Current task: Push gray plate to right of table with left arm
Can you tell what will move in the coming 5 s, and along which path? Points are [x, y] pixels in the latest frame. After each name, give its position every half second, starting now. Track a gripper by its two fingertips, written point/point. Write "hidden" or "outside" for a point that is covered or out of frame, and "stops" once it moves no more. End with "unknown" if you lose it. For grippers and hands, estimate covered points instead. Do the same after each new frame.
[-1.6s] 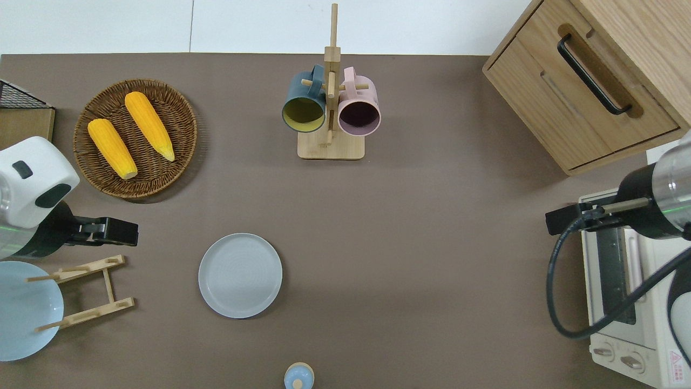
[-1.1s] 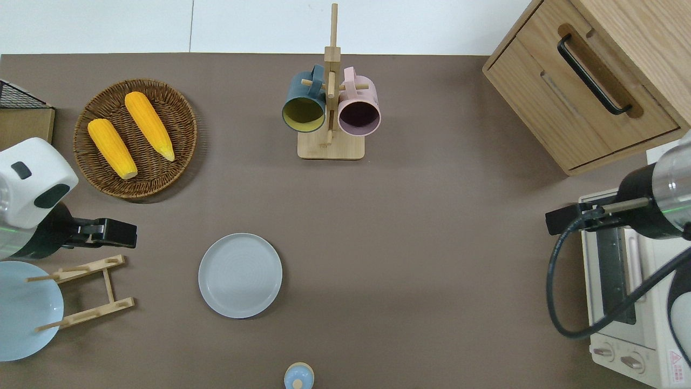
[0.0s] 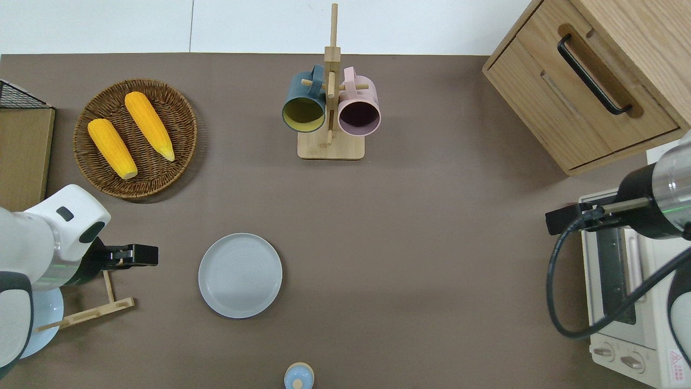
gray plate: [240, 276] [240, 276] [240, 276] [240, 276] [240, 276] [240, 276] [243, 276] [245, 275] [260, 271] [288, 270] [312, 264]
robot's left gripper: [154, 260]/[104, 266] [181, 271]/[136, 276] [207, 279]/[165, 284] [215, 281]/[175, 285] [225, 276]/[187, 280] [222, 276]/[197, 278] [210, 275]/[206, 275] [210, 275]/[208, 276] [225, 277]/[222, 277] [255, 279]/[252, 279] [288, 272]/[285, 273]

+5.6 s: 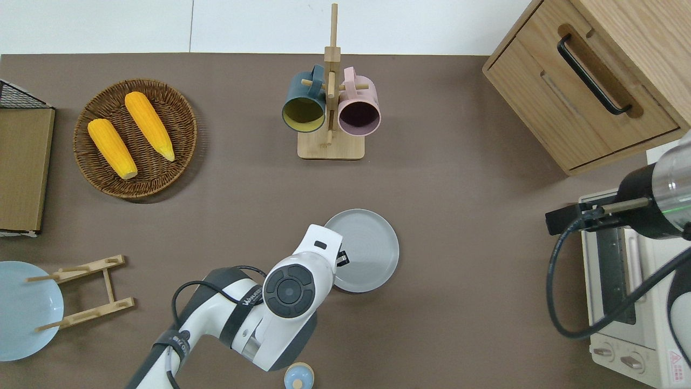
gray plate: [358, 251] [372, 250] [402, 245] [423, 245] [441, 246] [453, 245] [459, 244] stops
robot's left gripper: [325, 265]/[323, 265] [350, 263]/[348, 264] [376, 261]/[374, 263] [398, 263]/[396, 264] [416, 264]/[414, 265] [425, 260]/[423, 261] [430, 246]/[408, 257] [422, 221]/[387, 240] [375, 207]/[334, 223] [302, 198]/[255, 212] [214, 204]/[159, 216]

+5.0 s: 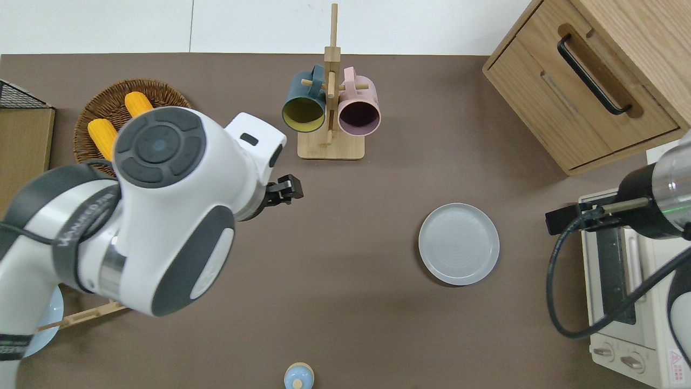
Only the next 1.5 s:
robot's left gripper: [214, 204]/[159, 216] [159, 208]/[103, 217] [145, 227]/[90, 232] [137, 257]/[80, 261]

